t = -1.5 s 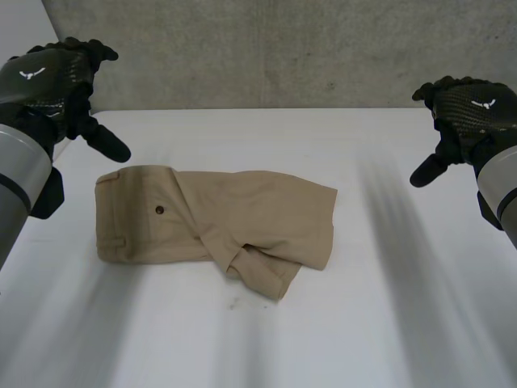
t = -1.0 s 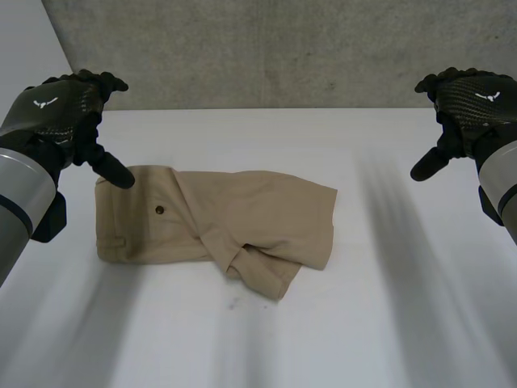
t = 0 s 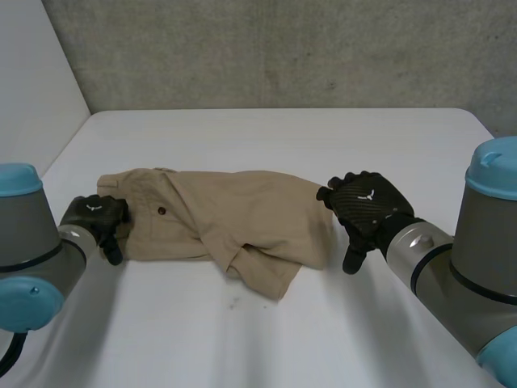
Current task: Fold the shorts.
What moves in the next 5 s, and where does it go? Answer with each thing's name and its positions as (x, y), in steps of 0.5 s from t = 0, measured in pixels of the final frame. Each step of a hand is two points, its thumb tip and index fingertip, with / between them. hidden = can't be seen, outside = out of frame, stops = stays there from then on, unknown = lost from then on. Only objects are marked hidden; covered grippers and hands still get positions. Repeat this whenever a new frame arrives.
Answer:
khaki shorts: (221, 223) (230, 234) (239, 244) (249, 255) (256, 264) (251, 267) (249, 268) (247, 267) (247, 258) (249, 243) (250, 239)
left robot hand: (116, 261)/(127, 220) (196, 245)/(212, 196) (276, 229)/(297, 172) (312, 227)/(337, 163) (203, 292)/(223, 229) (197, 381)/(219, 321) (186, 360)/(208, 295) (174, 306)/(193, 245) (175, 309)/(193, 249) (185, 352)/(202, 287) (174, 322)/(188, 265)
right robot hand: (349, 269)/(319, 196) (367, 249)/(344, 176) (385, 229)/(369, 155) (399, 225)/(379, 153) (395, 276)/(342, 221) (399, 299)/(352, 257) (391, 277)/(357, 247) (378, 262)/(360, 237) (371, 251)/(362, 230) (370, 242)/(363, 223) (369, 251)/(359, 228)

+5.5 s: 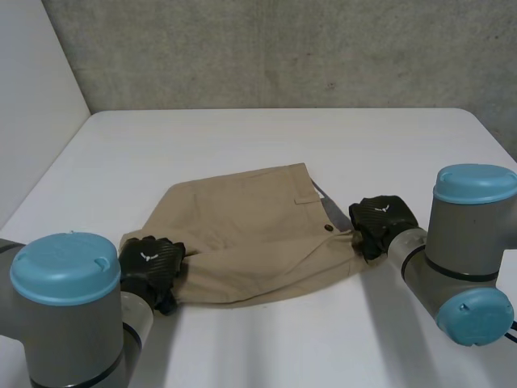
khaki shorts: (250, 239) (250, 241) (251, 181) (253, 122) (255, 86) (257, 141) (259, 197) (260, 197) (260, 196) (264, 223) (270, 264)
left robot hand: (168, 310)/(182, 260) (169, 316)/(185, 269) outside outside outside outside (157, 264)/(168, 238) (162, 264)/(173, 234) (163, 254)/(174, 230) (145, 300)/(164, 271) (128, 354)/(157, 310)
right robot hand: (368, 256)/(356, 230) (368, 258)/(355, 232) outside outside outside outside (369, 250)/(351, 221) (370, 252)/(353, 223) (370, 255)/(352, 226) (389, 281)/(360, 248) (419, 319)/(375, 280)

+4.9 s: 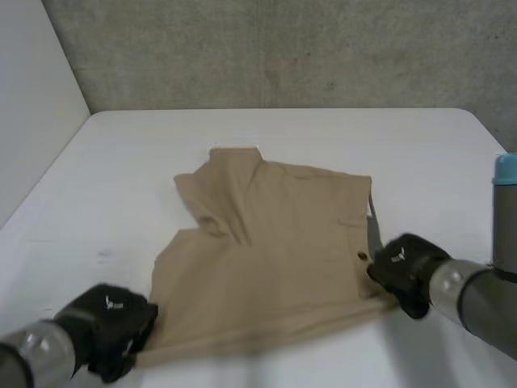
khaki shorts: (269, 259) (276, 285) (276, 285) (270, 282) (265, 279) (265, 279) (265, 279) (262, 265) (262, 261) (262, 261) (263, 254)
left robot hand: (123, 369)/(151, 327) (148, 297)/(179, 242) (188, 228)/(208, 192) (180, 217)/(197, 181) (172, 213)/(185, 180) (161, 236)/(175, 209) (142, 244)/(160, 206) (174, 309)/(194, 247) (203, 373)/(216, 298) (225, 385)/(231, 323) (204, 337)/(213, 288)
right robot hand: (414, 314)/(372, 275) (436, 343)/(384, 301) (435, 339)/(384, 298) (434, 336)/(384, 296) (433, 333)/(385, 293) (432, 331)/(384, 292) (430, 323)/(383, 282) (390, 262)/(369, 235) (367, 247)/(352, 224) (364, 247)/(348, 224) (365, 242)/(351, 218)

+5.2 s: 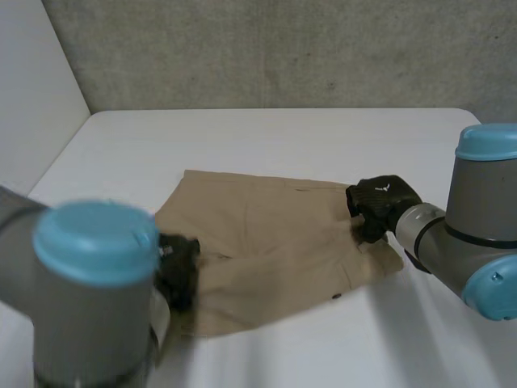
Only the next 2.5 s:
khaki shorts: (263, 249) (270, 215) (274, 205) (283, 208) (302, 215) (265, 221)
left robot hand: (184, 306)/(196, 260) (203, 189)/(218, 158) (215, 197)/(231, 149) (200, 228)/(216, 156) (186, 205)/(199, 128) (191, 169)/(195, 89)
right robot hand: (366, 238)/(353, 213) (369, 191)/(360, 160) (369, 203)/(362, 175) (380, 233)/(369, 210) (393, 202)/(373, 167) (265, 226)/(225, 179)

